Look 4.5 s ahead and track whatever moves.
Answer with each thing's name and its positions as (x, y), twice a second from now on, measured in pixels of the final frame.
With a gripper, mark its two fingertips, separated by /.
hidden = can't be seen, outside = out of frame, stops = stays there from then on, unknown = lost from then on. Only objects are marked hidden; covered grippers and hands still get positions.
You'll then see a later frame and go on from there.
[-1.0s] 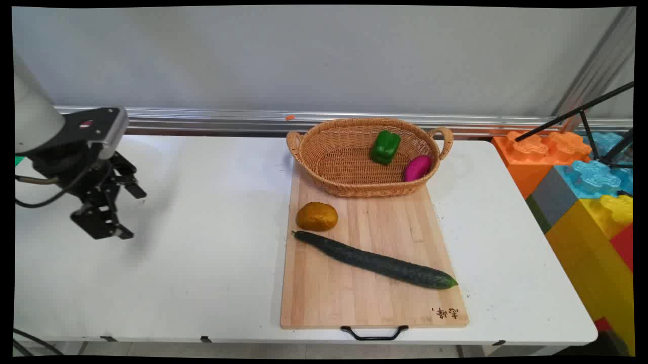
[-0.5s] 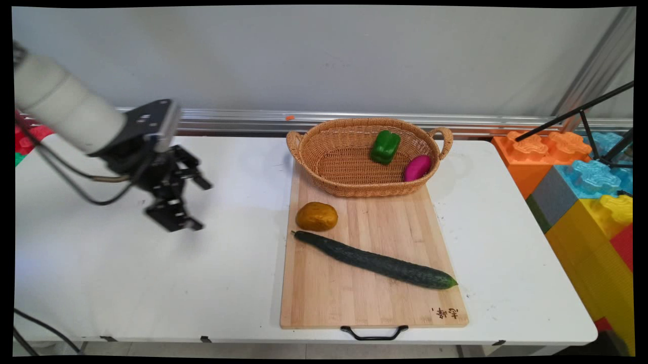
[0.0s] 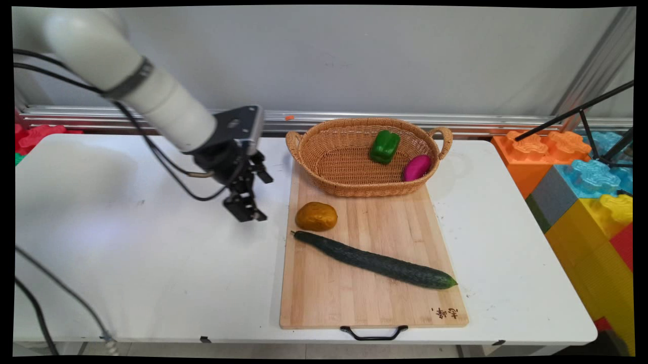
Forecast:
yellow-brown potato: (317, 216) (317, 216) (317, 216) (317, 216) (314, 217) (315, 222) (338, 191) (351, 149) (339, 143) (331, 139)
black robot gripper: (264, 218)/(271, 181) (292, 217)/(297, 182) (306, 226)/(310, 191) (317, 230)/(321, 195) (316, 228)/(320, 202) (316, 234)/(321, 206) (339, 205)/(341, 178) (355, 162)/(355, 138) (344, 153)/(343, 132) (337, 147)/(335, 127)

